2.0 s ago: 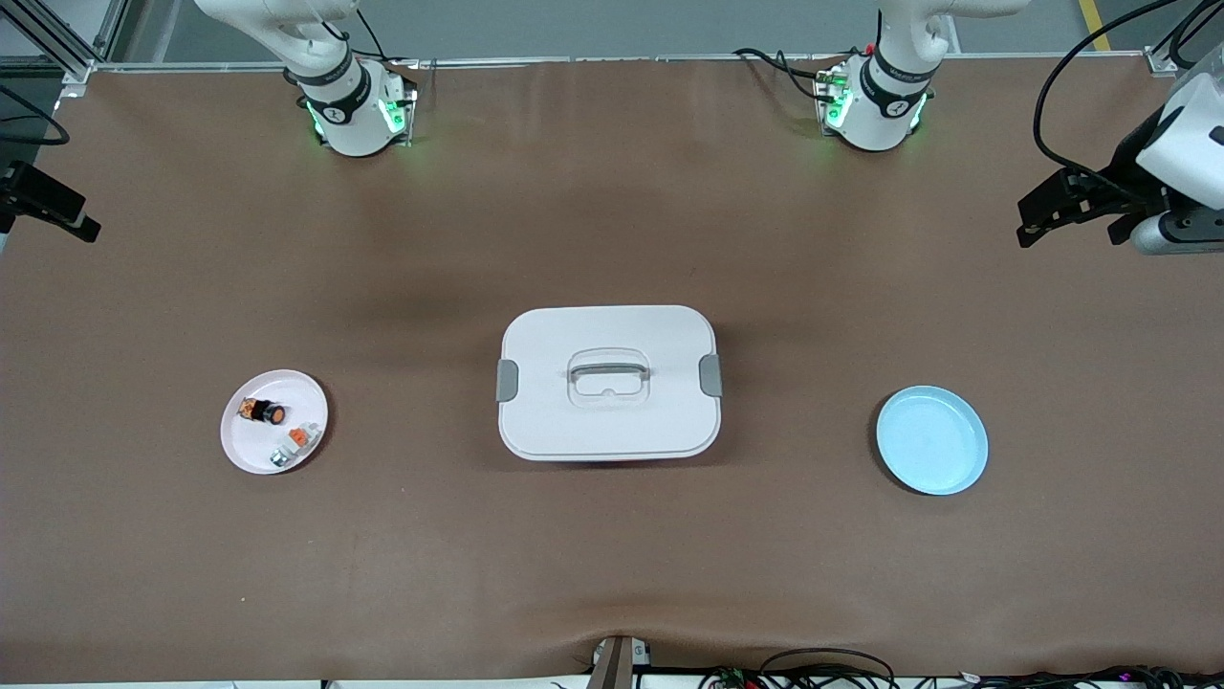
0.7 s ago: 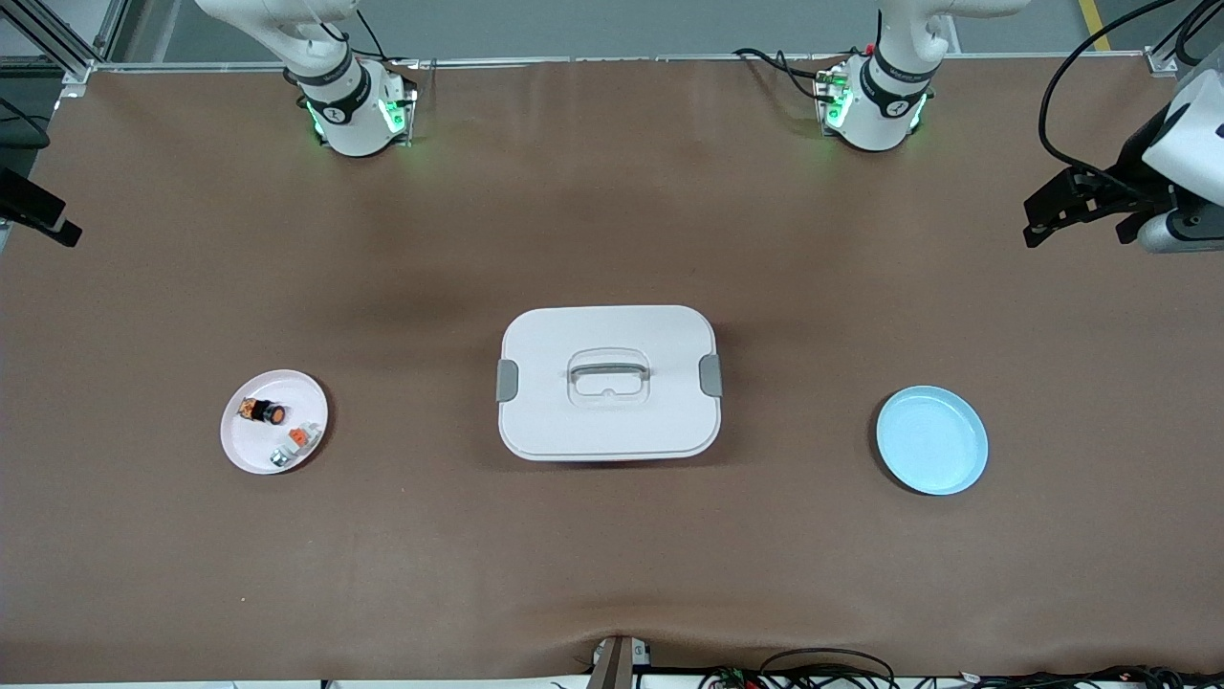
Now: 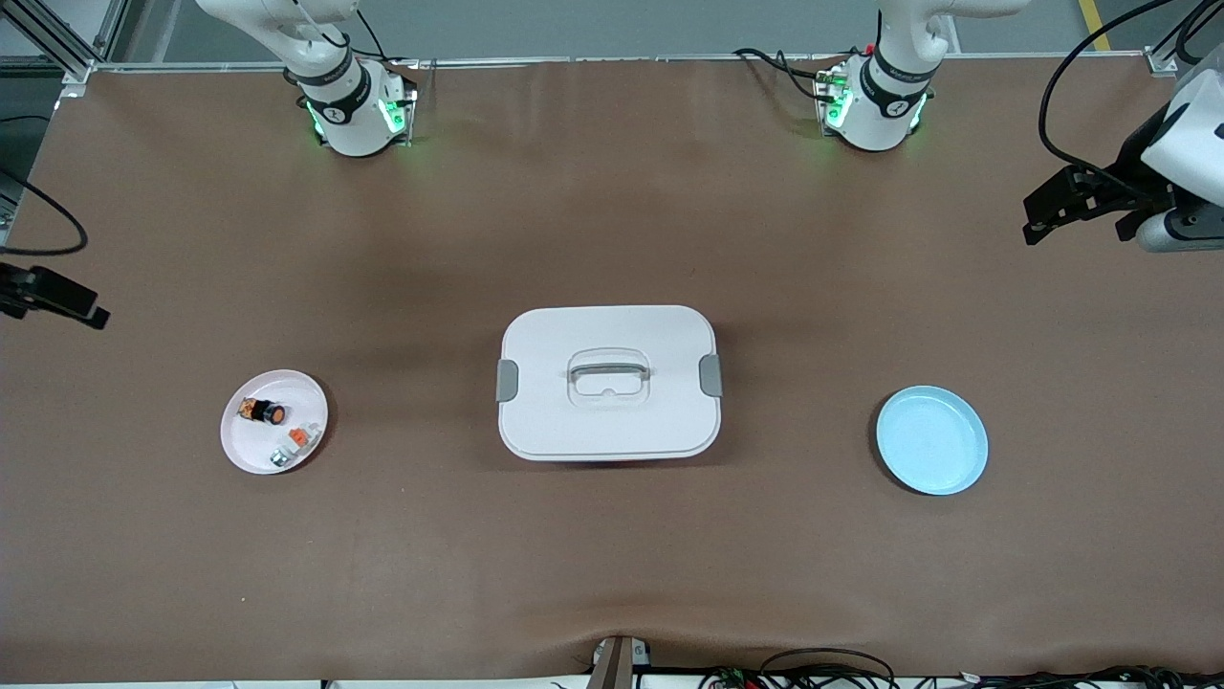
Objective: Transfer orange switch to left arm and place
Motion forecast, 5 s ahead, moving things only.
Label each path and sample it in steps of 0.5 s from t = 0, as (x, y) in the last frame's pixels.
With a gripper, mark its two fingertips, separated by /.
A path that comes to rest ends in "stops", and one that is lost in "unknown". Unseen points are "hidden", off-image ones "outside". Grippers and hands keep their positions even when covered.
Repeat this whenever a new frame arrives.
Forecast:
robot's right gripper: (29, 311)/(103, 321) (96, 349)/(152, 361) (157, 384)/(207, 394) (185, 395)/(230, 405) (209, 397)/(254, 405) (212, 405)/(257, 413) (224, 406)/(267, 414) (232, 409)/(274, 417) stops

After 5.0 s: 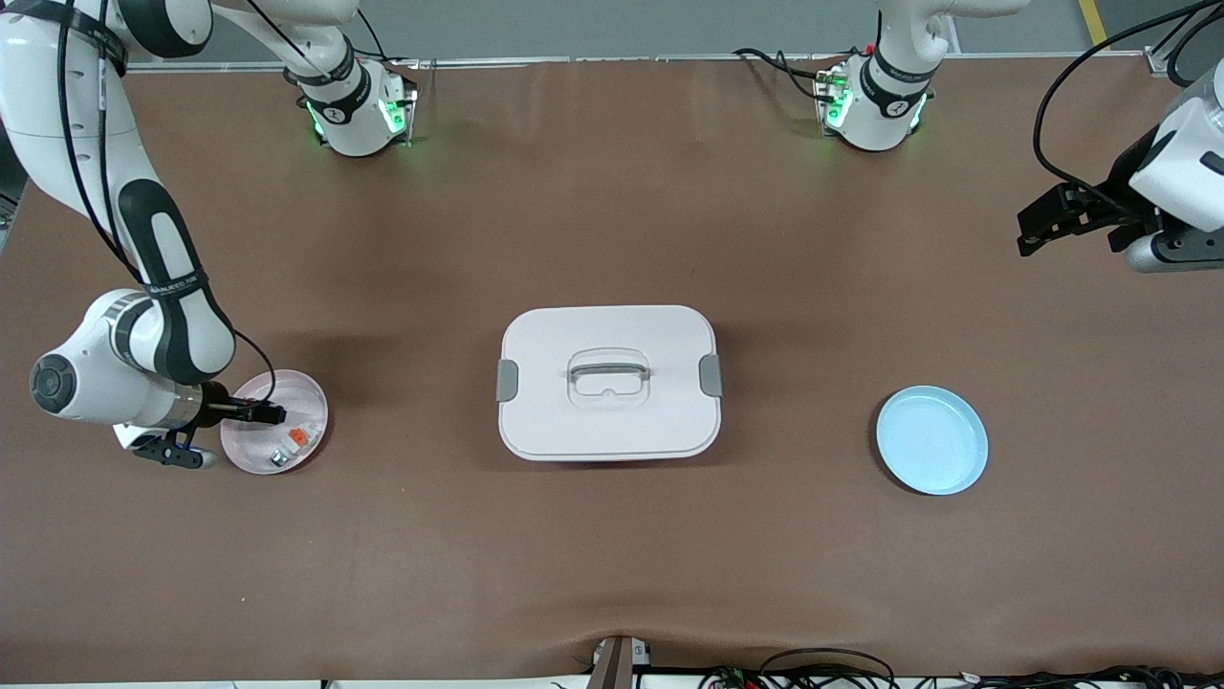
black and orange switch: (262, 411) (268, 408) (274, 405) (284, 399) (320, 379) (385, 358) (462, 339) (531, 325) (592, 320) (653, 323) (678, 315)
robot's left gripper: (1024, 249)/(1107, 245) (1023, 249)/(1106, 245) (1018, 248)/(1101, 245) (1016, 248)/(1099, 245) (1014, 248)/(1097, 245) (1006, 252)/(1088, 250) (963, 255)/(1037, 259) (887, 225)/(951, 242) (802, 206)/(861, 236) (739, 253)/(796, 284) (705, 279)/(759, 308)
robot's right gripper: (237, 406)/(279, 415) (239, 406)/(279, 414) (250, 405)/(281, 412) (274, 394)/(301, 403) (298, 368)/(322, 391) (378, 337)/(400, 372) (466, 314)/(481, 360) (537, 299)/(545, 351) (601, 291)/(603, 345) (664, 298)/(661, 354) (701, 278)/(699, 334)

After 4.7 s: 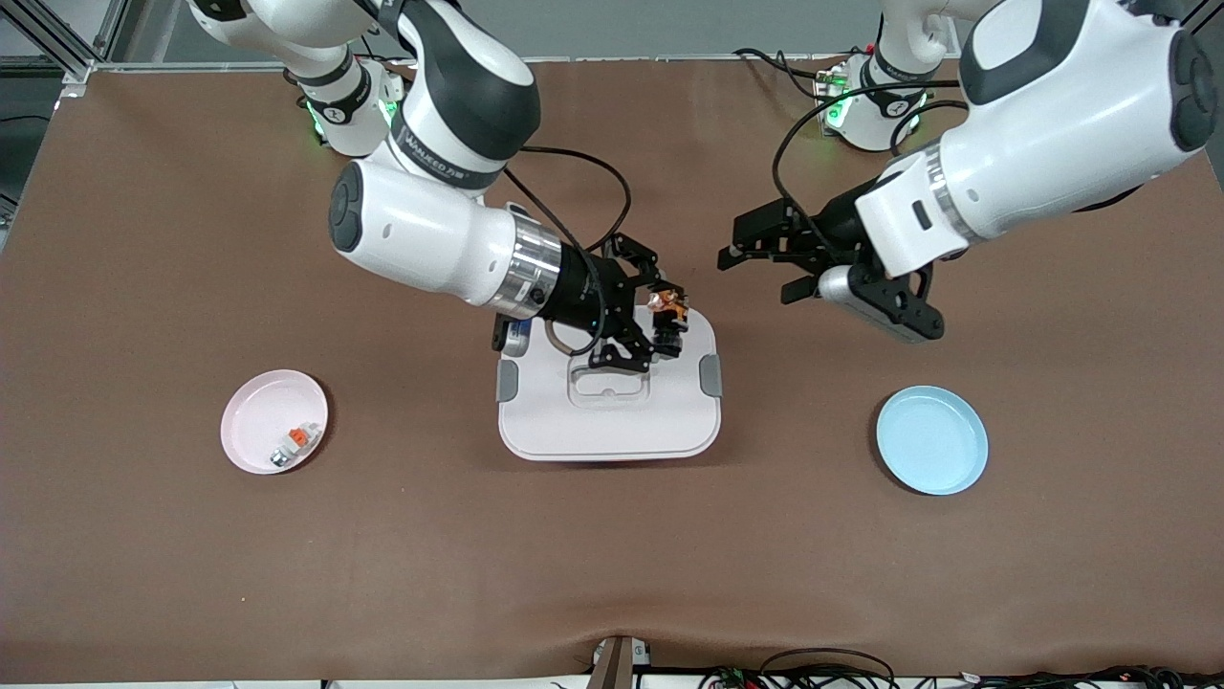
black and orange switch: (669, 322) (682, 311) (694, 301) (700, 297) (700, 297) (701, 299) (703, 302) (711, 301) (729, 298) (753, 306) (774, 316)
robot's left gripper: (721, 263)/(779, 294) (706, 290)/(759, 315) (705, 279)/(750, 300) (704, 279)/(746, 298) (694, 282)/(733, 299) (687, 285)/(711, 295) (688, 286)/(707, 294) (696, 288)/(715, 296) (714, 277)/(734, 286) (746, 293)/(766, 300) (758, 301)/(780, 307)
robot's right gripper: (679, 296)/(676, 351) (710, 273)/(708, 328) (712, 272)/(710, 327) (712, 273)/(710, 328) (712, 273)/(710, 328) (713, 276)/(710, 330) (713, 277)/(711, 331) (710, 265)/(708, 337) (708, 267)/(708, 337) (630, 274)/(662, 327) (541, 291)/(597, 320)

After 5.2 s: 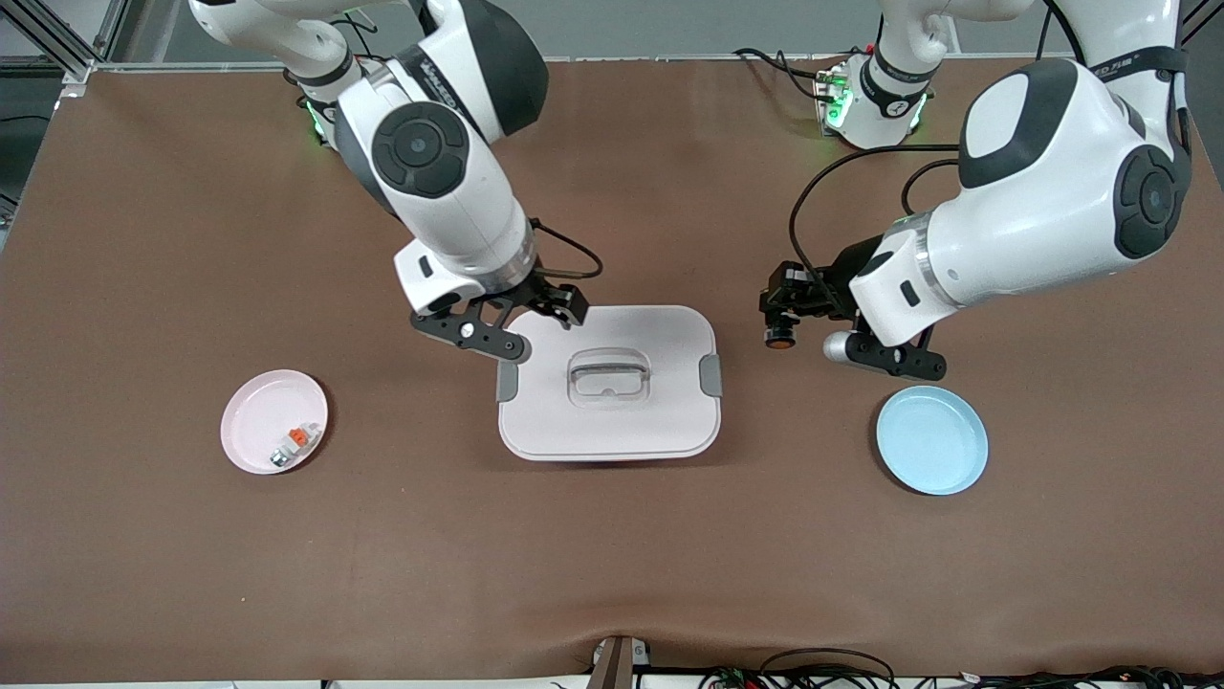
black and orange switch: (780, 320) (836, 335) (896, 352) (920, 378) (929, 397) (928, 404) (913, 411) (909, 417) (919, 425) (930, 433) (937, 438)
robot's left gripper: (763, 303)/(784, 309) (808, 321)/(830, 326) (882, 341)/(907, 342) (915, 368)/(941, 369) (932, 394)/(956, 394) (923, 399)/(945, 399) (907, 411)/(928, 411) (903, 416)/(923, 416) (918, 426)/(937, 426) (927, 432)/(953, 431) (960, 434)/(1023, 431)
robot's right gripper: (504, 302)/(567, 321) (368, 336)/(441, 338) (227, 353)/(306, 347) (111, 343)/(190, 346) (42, 319)/(122, 325) outside/(60, 287) outside/(60, 286) outside/(67, 271) outside/(62, 250) outside/(51, 247) outside/(54, 239)

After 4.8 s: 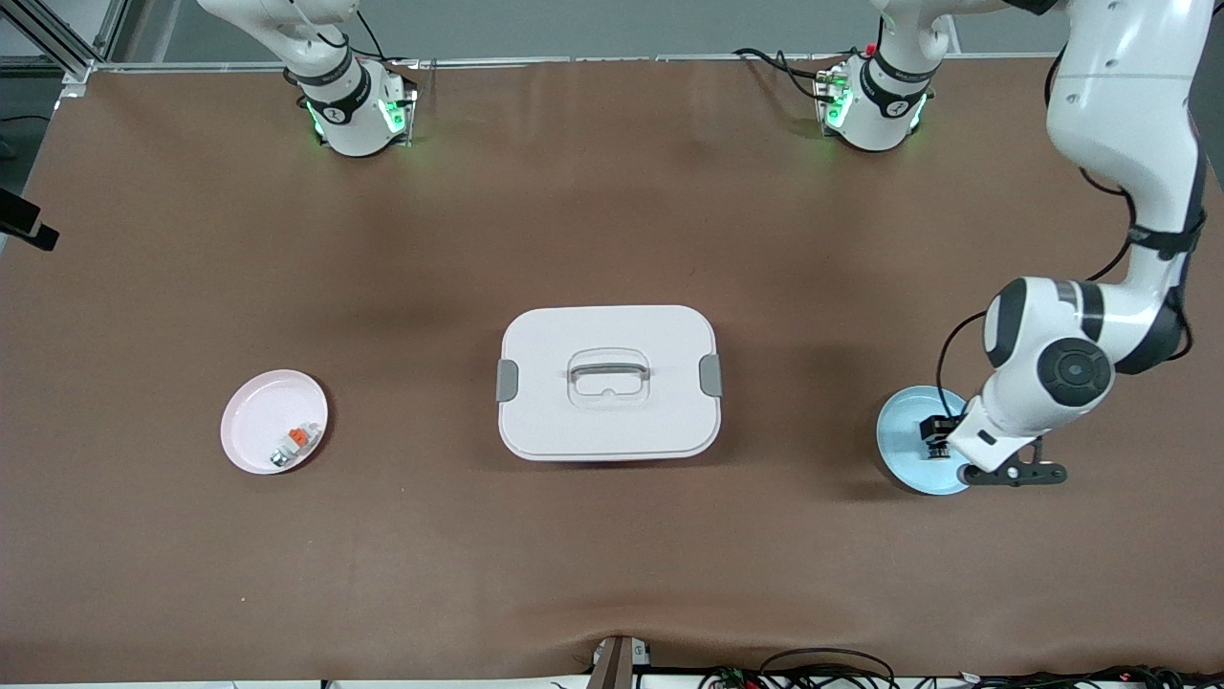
robot's left gripper: (936, 438)/(988, 436) (1011, 433)/(1082, 426) (1061, 399)/(1143, 391) (1083, 349)/(1171, 339) (1093, 301)/(1183, 291) (1083, 273)/(1176, 264) (1051, 252)/(1142, 247) (1006, 231)/(1091, 223) (1012, 228)/(1096, 218) (1038, 235)/(1122, 225) (1019, 222)/(1098, 216)
robot's right gripper: outside/(53, 242) outside/(66, 237) (3, 219)/(86, 224) outside/(69, 225) outside/(76, 227) outside/(83, 225) outside/(75, 224) stops

